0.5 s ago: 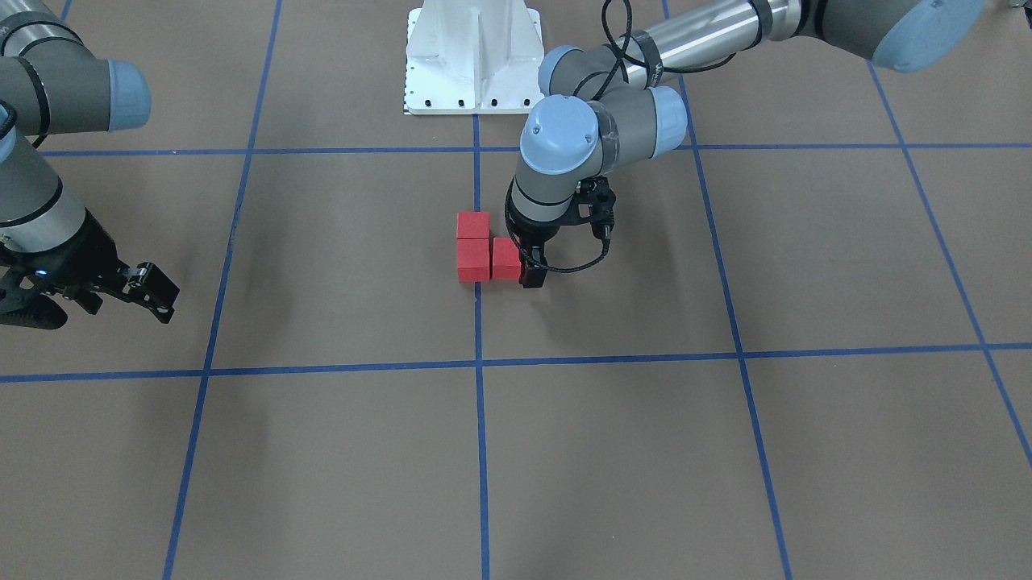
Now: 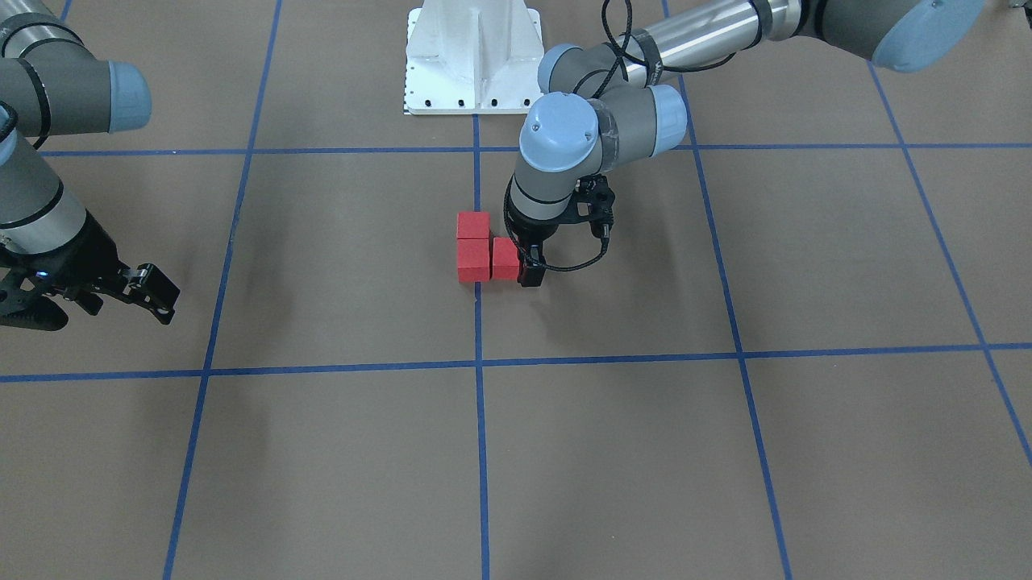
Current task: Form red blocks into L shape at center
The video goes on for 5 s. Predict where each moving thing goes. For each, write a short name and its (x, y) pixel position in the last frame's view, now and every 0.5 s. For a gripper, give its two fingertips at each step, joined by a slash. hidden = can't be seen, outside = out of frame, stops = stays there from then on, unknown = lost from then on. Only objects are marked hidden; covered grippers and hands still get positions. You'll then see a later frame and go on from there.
robot's left gripper: (518, 231)/(522, 280) (530, 214)/(528, 264) (661, 165)/(635, 200) (841, 179)/(795, 197) (1007, 206)/(948, 207) outside/(993, 208) outside/(992, 204) outside/(993, 203) outside/(1020, 205) stops
robot's right gripper: (167, 319)/(101, 311) (168, 319)/(101, 311) (149, 321)/(81, 313) (25, 318)/outside outside outside outside outside stops

